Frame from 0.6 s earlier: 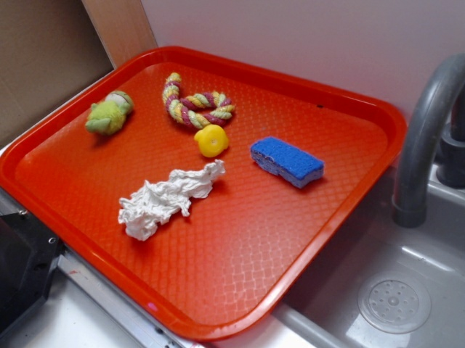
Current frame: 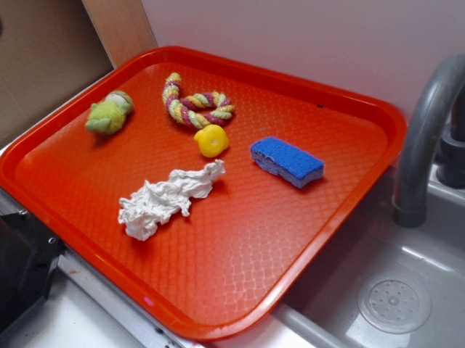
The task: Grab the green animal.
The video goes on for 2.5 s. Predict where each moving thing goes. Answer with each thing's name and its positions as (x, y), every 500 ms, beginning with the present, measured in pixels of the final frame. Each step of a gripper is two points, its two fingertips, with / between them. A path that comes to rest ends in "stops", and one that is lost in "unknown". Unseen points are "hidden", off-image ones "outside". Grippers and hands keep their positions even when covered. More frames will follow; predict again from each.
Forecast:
green plush animal: (109, 114) (109, 114) (109, 114) (110, 113) (116, 111) (93, 109)
robot's right gripper: outside/(5, 10) (22, 25)/(75, 16) (70, 52)/(114, 46) (100, 88)/(142, 88) (115, 108)/(150, 110) (102, 90)/(126, 93)

